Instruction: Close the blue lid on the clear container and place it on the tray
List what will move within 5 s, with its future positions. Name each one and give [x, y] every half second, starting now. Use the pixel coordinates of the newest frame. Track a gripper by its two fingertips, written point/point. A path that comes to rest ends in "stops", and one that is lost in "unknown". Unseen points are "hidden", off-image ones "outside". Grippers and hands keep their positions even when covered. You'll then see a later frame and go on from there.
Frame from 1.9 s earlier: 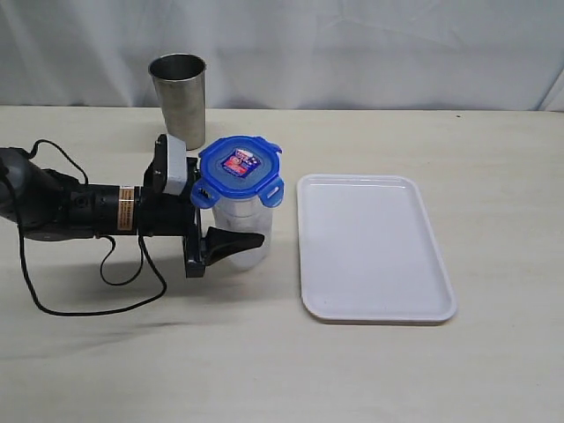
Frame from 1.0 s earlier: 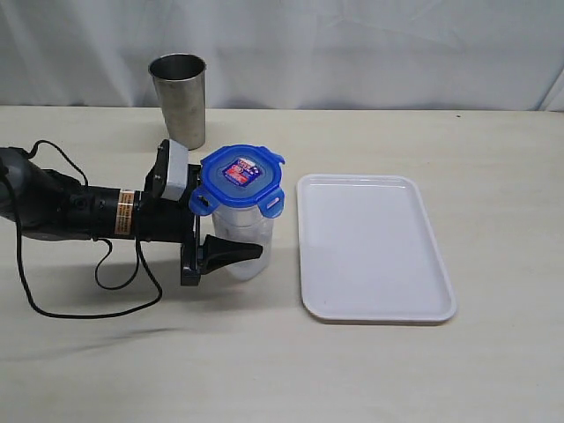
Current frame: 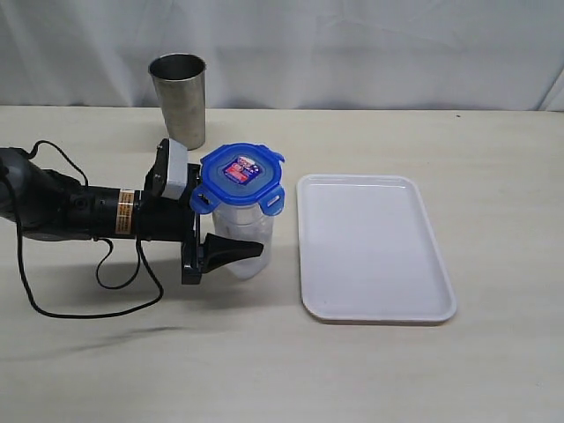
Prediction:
robot's right gripper: outside outside [198, 178]/[229, 146] [201, 194]/[230, 162] [207, 191]/[226, 159] [210, 197]/[222, 161] [217, 198]/[224, 162] [200, 214]/[217, 166] [213, 138]/[249, 110] [192, 174]/[223, 140] [220, 190]/[243, 155]

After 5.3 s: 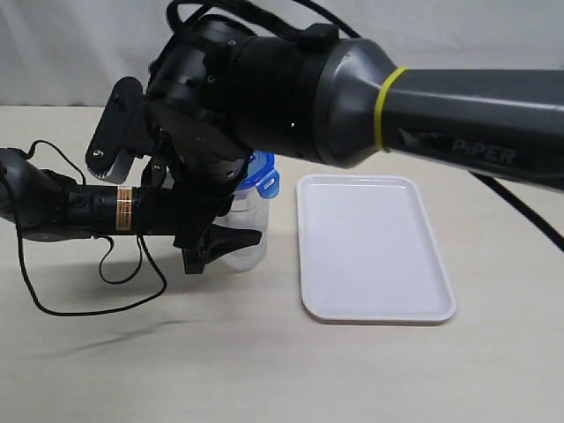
blue snap-lock lid: [238, 163] [238, 162] [239, 165] [240, 169] [243, 169] [242, 167] [240, 168] [235, 166] [231, 164] [226, 161] [229, 166]
robot's right gripper: [215, 201]/[229, 165] [216, 195]/[225, 168] [218, 198]/[223, 170] [220, 209]/[231, 165] [213, 202]/[239, 161] [191, 166]/[225, 134] [265, 167]/[269, 133] [287, 187]/[274, 155] [271, 184]/[261, 155] [262, 184]/[254, 157] [252, 191]/[270, 152]

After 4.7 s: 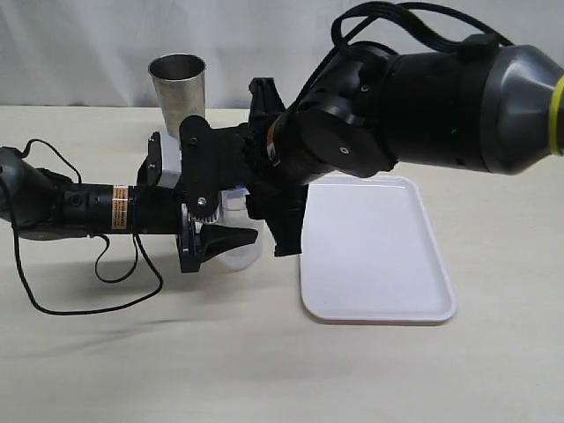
clear plastic container: [232, 216] [236, 215] [240, 214] [241, 214] [237, 214] [233, 215] [230, 211] [225, 204] [229, 214] [238, 230] [238, 233]
blue snap-lock lid: [225, 160] [232, 170] [240, 180] [241, 182] [232, 183] [224, 187] [223, 188] [225, 193] [240, 214] [269, 236] [274, 241]
robot's left gripper: [250, 193]/[259, 236] [254, 185]/[261, 235] [255, 186]/[260, 240] [255, 187]/[260, 240] [256, 188]/[260, 242] [254, 189]/[257, 243] [252, 187]/[255, 240] [245, 186]/[245, 242] [252, 194]/[243, 251] [268, 208]/[255, 265] [267, 210]/[253, 266]
robot's right gripper: [255, 194]/[253, 151] [225, 175]/[249, 138] [271, 131]/[307, 119] [258, 149]/[286, 141] [249, 168]/[274, 159] [240, 175]/[258, 170] [254, 176]/[272, 165] [279, 157]/[288, 133] [250, 163]/[252, 128] [267, 205]/[261, 171] [268, 219]/[262, 186]

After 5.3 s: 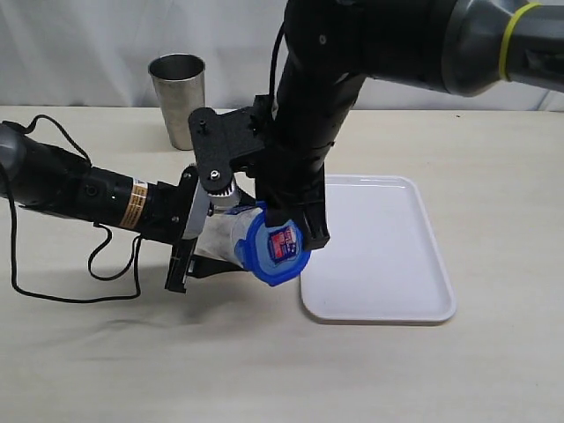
clear plastic container: [238, 235] [235, 235] [232, 236] [229, 243] [228, 235] [247, 216] [254, 214] [292, 178] [316, 162] [312, 152] [324, 150]
blue snap-lock lid: [277, 243] [271, 244] [268, 247] [265, 255] [259, 241] [255, 197] [252, 155] [304, 152] [342, 173] [342, 189] [351, 181]
robot's left gripper: [266, 210]/[252, 266] [264, 209]/[251, 265] [262, 207]/[249, 264] [259, 215]/[244, 273] [264, 207]/[253, 266] [276, 188]/[272, 246] [268, 168]/[281, 207] [289, 144]/[310, 183] [347, 146]/[332, 199] [361, 161]/[324, 199] [347, 157]/[303, 186]
robot's right gripper: [272, 215]/[266, 191] [271, 216]/[266, 194] [262, 217]/[257, 195] [264, 234]/[259, 214] [255, 201]/[253, 183] [244, 120]/[260, 81] outside outside outside outside outside

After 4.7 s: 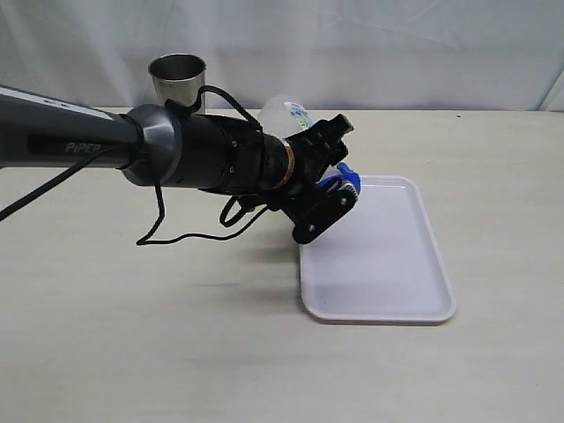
clear plastic container: [305, 143] [341, 156] [377, 169] [387, 182] [385, 199] [377, 220] [377, 220] [376, 222] [375, 221] stops
blue snap-lock lid: [333, 188] [367, 175] [401, 163] [401, 146] [394, 144] [389, 167] [389, 167] [388, 167] [386, 166] stops
robot's left gripper: [344, 152]/[304, 186] [352, 156]/[311, 189] [394, 145]/[390, 205] [405, 117]/[431, 165] [390, 164]/[413, 208] [386, 177]/[408, 221] [386, 177]/[408, 221] [384, 178]/[407, 220] [365, 170]/[400, 226] [343, 199]/[366, 254] [318, 186]/[343, 234]

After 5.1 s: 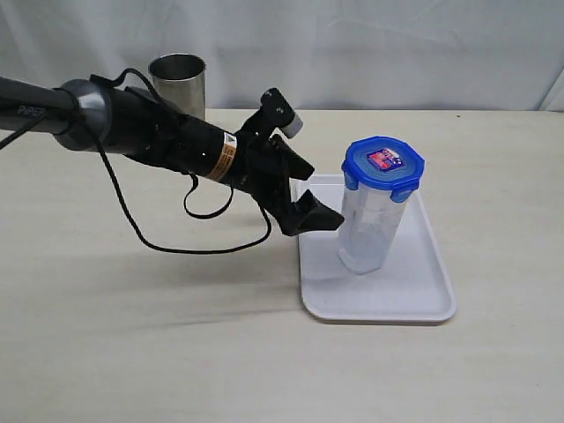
robot's left gripper: [317, 177]/[343, 225] [284, 135]/[316, 176] [297, 151]/[297, 151] [250, 56]/[250, 56] outside outside outside outside outside outside outside

